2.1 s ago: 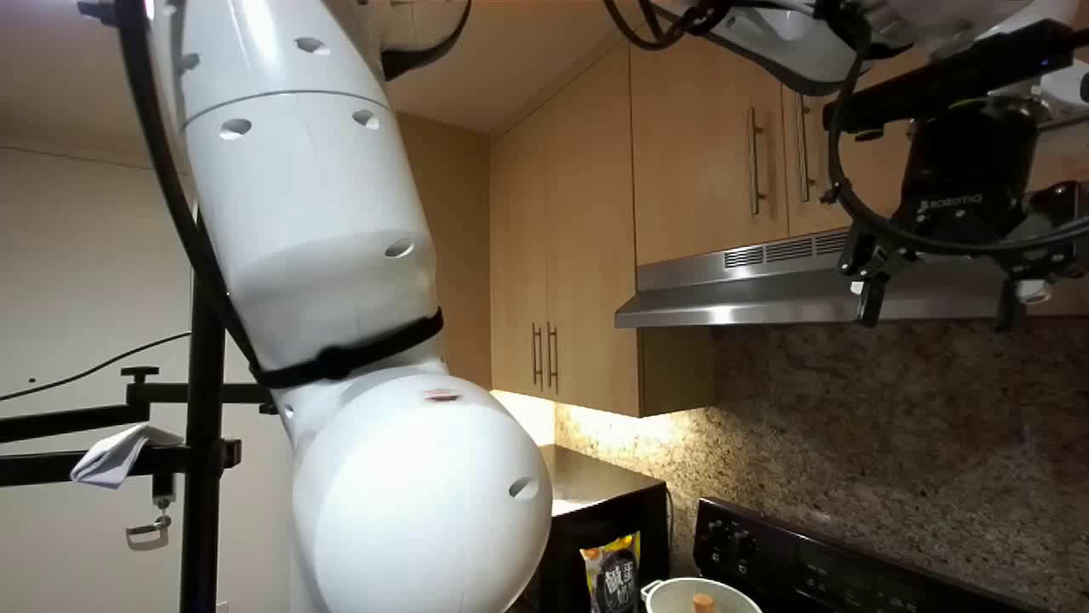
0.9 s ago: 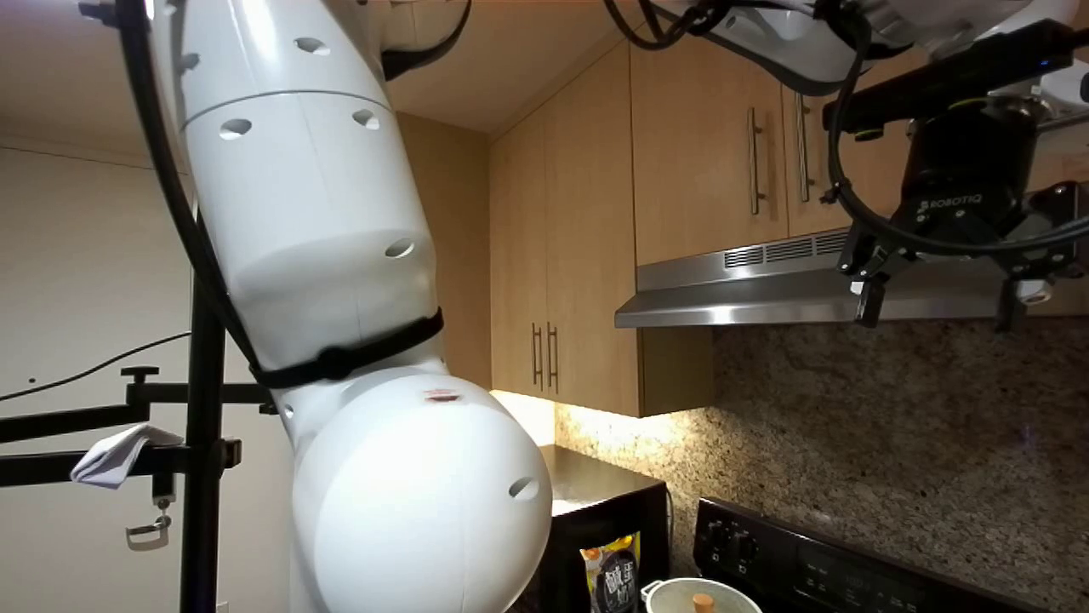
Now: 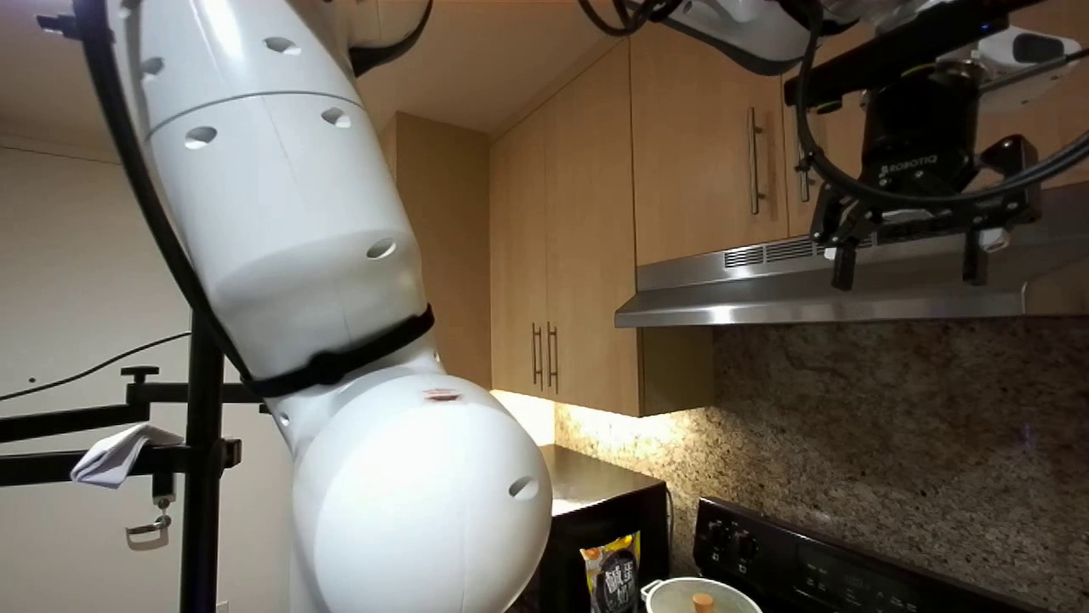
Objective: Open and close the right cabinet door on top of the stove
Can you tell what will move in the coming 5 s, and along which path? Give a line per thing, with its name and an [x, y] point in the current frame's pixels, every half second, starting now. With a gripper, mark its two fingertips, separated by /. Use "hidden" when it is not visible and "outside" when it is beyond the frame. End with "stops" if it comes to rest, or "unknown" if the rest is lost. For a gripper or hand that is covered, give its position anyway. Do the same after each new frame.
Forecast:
gripper: [971, 281]/[849, 289] [950, 195]/[840, 227] [879, 152]/[801, 188] [881, 125]/[805, 175] [877, 121]/[805, 169] [833, 98]/[781, 146] [813, 87]/[769, 133] [807, 112]/[765, 152] [820, 111]/[784, 148] [838, 116]/[804, 150] [852, 104]/[824, 137]

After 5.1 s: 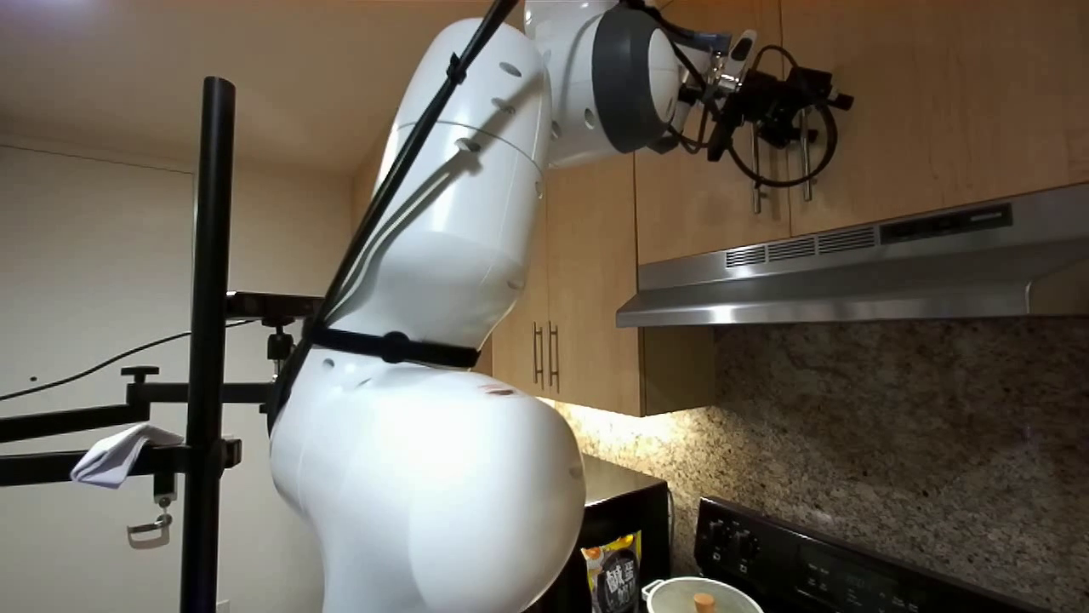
gripper: [851, 104]/[824, 137] [847, 108]/[825, 133] [840, 111]/[823, 129] [831, 106]/[813, 123] [831, 88]/[806, 113] [831, 69]/[802, 102] [837, 55]/[800, 92] [848, 38]/[802, 80] [863, 21]/[808, 68] [881, 5]/[815, 56] outside/[826, 42]

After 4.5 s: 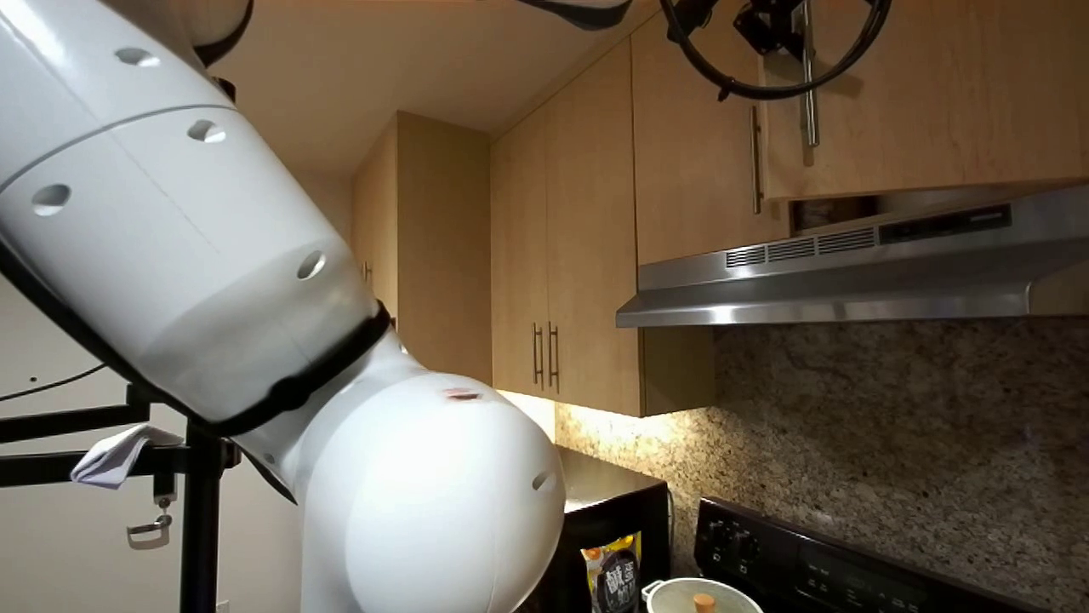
wooden cabinet door with metal handle: [924, 87] [927, 86] [935, 84] [948, 82] [967, 77] [990, 72] [1013, 67] stops
gripper: [882, 3]/[816, 55] outside/[827, 41] outside/[846, 22] outside outside outside outside outside outside outside outside/[675, 8]

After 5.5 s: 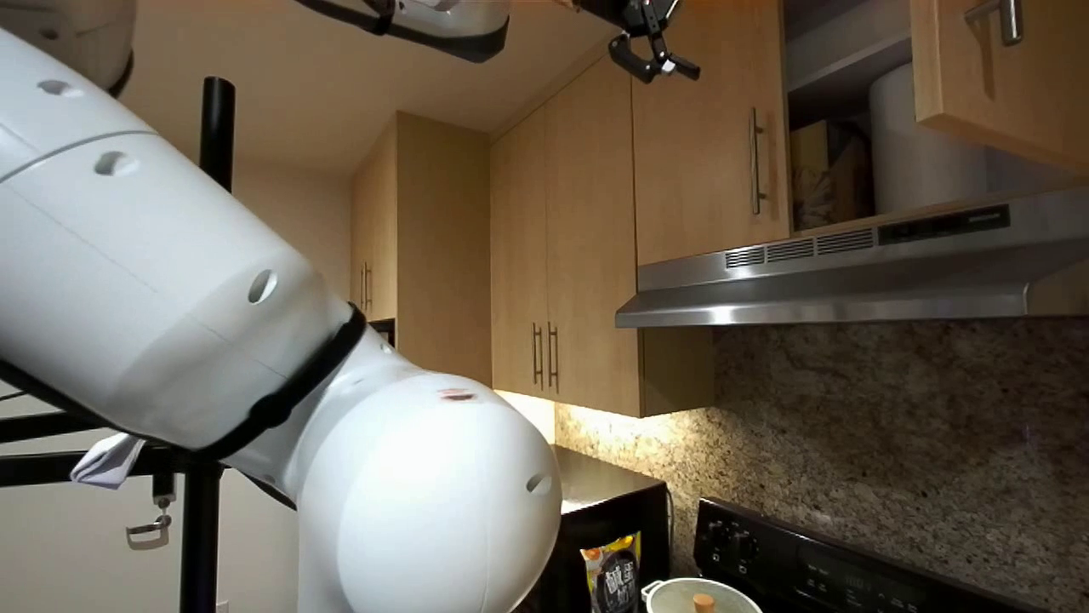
wooden cabinet door with metal handle: [1007, 68] [1007, 68] [1007, 68] [1034, 63] [1065, 58] hidden hidden hidden hidden hidden hidden
gripper: outside/[701, 69] [748, 10]/[694, 82] outside/[872, 46] outside/[914, 27] outside outside outside outside/[831, 23] [872, 11]/[792, 89] [854, 122]/[769, 172] [831, 222]/[745, 252]

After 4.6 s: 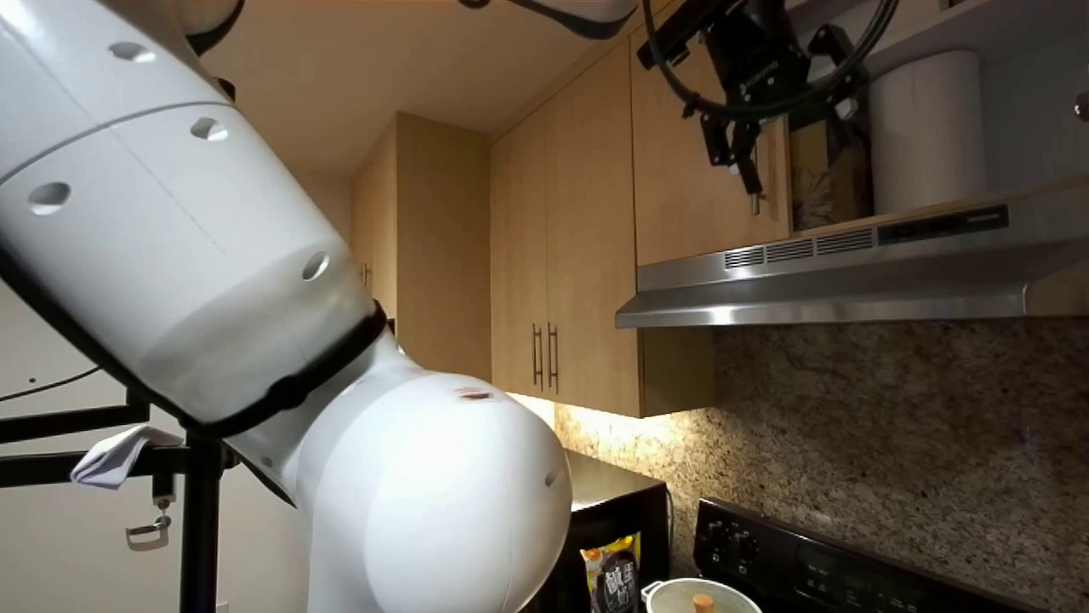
gripper: [847, 145]/[763, 189] [830, 235]/[742, 262] [832, 275]/[746, 294] [833, 275]/[746, 293] [837, 260]/[748, 283] [814, 199]/[726, 232] [821, 79]/[731, 134] outside/[779, 6] outside outside outside

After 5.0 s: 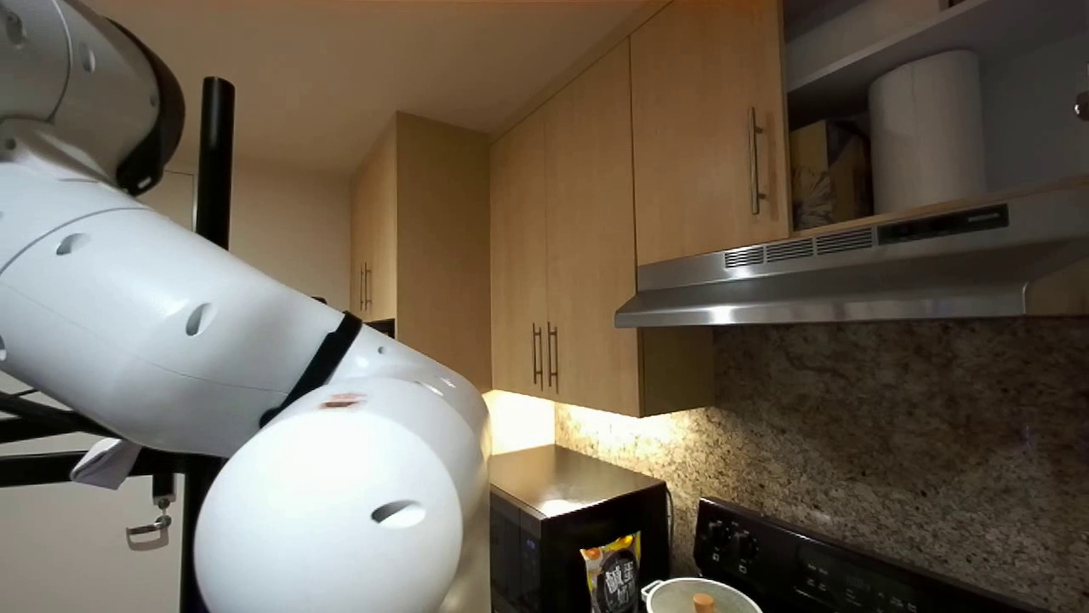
wooden cabinet door with metal handle: hidden hidden hidden hidden hidden hidden [1075, 54] [1046, 61] [1006, 70] [975, 76] [951, 80]

